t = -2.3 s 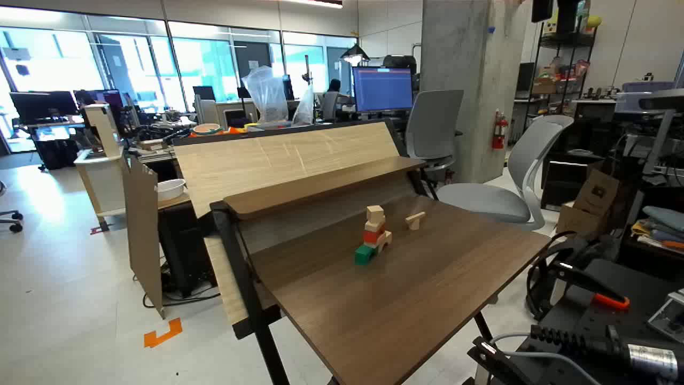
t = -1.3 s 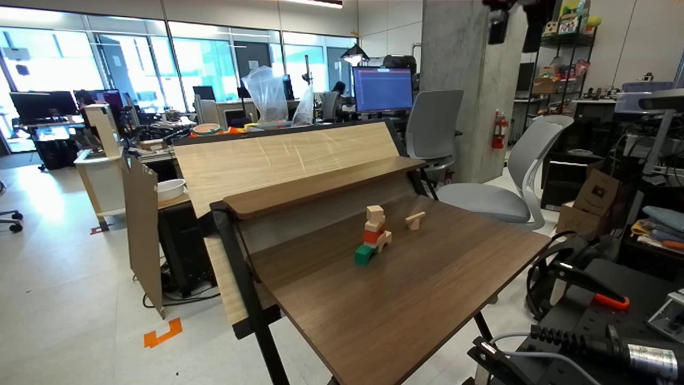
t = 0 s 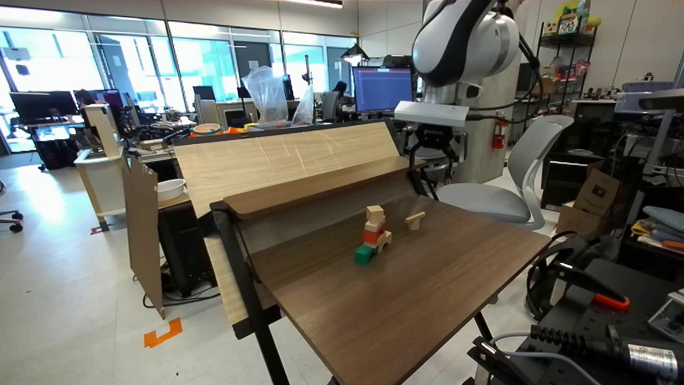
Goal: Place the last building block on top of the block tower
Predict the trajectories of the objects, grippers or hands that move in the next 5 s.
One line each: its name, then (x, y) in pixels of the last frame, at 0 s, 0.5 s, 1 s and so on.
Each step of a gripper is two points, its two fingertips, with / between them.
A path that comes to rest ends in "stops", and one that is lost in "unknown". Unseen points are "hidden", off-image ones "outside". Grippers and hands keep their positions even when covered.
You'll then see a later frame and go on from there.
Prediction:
T-shaped wooden block: (415, 220) (415, 220) (415, 220) (414, 220) (410, 219) (407, 217) (404, 209) (400, 186) (397, 179) (395, 182) (393, 184)
gripper: (448, 174)/(414, 168) (439, 195)/(411, 185) (434, 210)/(411, 201) (427, 217)/(406, 208) (421, 224)/(401, 214) (412, 225)/(404, 220) (408, 216)/(401, 212) (409, 192)/(399, 190) (398, 173)/(387, 171) (397, 178)/(384, 175) (400, 192)/(387, 189)

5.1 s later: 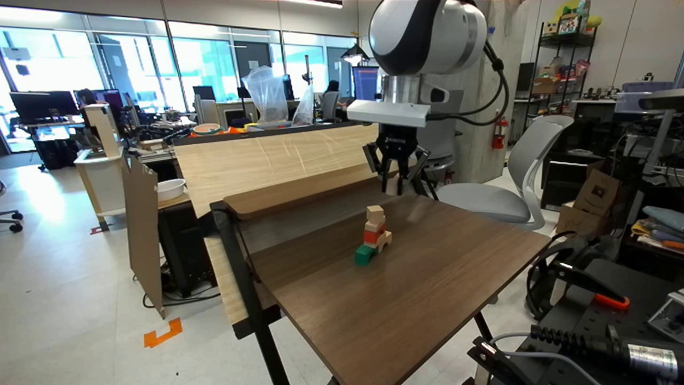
T-shaped wooden block: (392, 185) (390, 189) (387, 192) (383, 194) (380, 195) (378, 196) stops
gripper: (400, 193)/(387, 190) (398, 197)/(385, 194) (395, 200)/(382, 197) (389, 202)/(377, 199) (384, 202)/(372, 198) (383, 203)/(371, 200) (382, 204)/(370, 201) (381, 205)/(368, 202) (381, 205)/(366, 201) (392, 204)/(359, 195) (393, 199)/(359, 189)

